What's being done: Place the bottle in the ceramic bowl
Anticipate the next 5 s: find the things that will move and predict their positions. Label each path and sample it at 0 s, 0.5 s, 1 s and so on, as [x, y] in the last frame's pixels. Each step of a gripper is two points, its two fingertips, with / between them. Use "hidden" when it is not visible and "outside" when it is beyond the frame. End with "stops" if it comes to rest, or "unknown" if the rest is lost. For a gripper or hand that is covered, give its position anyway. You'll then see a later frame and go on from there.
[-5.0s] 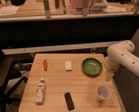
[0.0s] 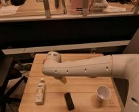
robot's right gripper: [66, 83]/[55, 72] [63, 83]/[52, 74] [61, 84]/[48, 76] [60, 84]/[47, 77] [59, 84]/[45, 78] [57, 84]/[43, 80] [56, 85]/[41, 82] [56, 85]/[40, 83] [55, 85]/[40, 84] [55, 85]/[39, 85] [55, 85]/[39, 86]

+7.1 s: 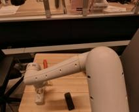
white plastic bottle: [40, 92] [40, 92] [40, 92] [40, 92] [41, 92] [41, 92] [43, 91] [46, 89] [48, 87] [50, 86] [51, 85]
robot's right gripper: [53, 85]/[38, 91] [53, 85]/[38, 92] [52, 85]/[38, 93] [52, 85]/[37, 92] [50, 85]/[35, 90] [47, 87]/[38, 90] [45, 87]/[42, 88] [47, 86]/[45, 86] [48, 85]/[46, 85] [49, 83]/[48, 83] [51, 82]/[49, 82]

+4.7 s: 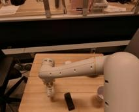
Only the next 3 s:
white plastic bottle: [50, 86] [51, 84] [52, 83] [53, 80] [54, 76] [57, 73] [60, 70]
robot's right gripper: [50, 82]/[49, 83] [51, 81]/[50, 81] [52, 80]/[51, 80] [52, 78]/[51, 78] [54, 74]/[53, 75] [57, 71]/[56, 72] [61, 68]/[60, 69]

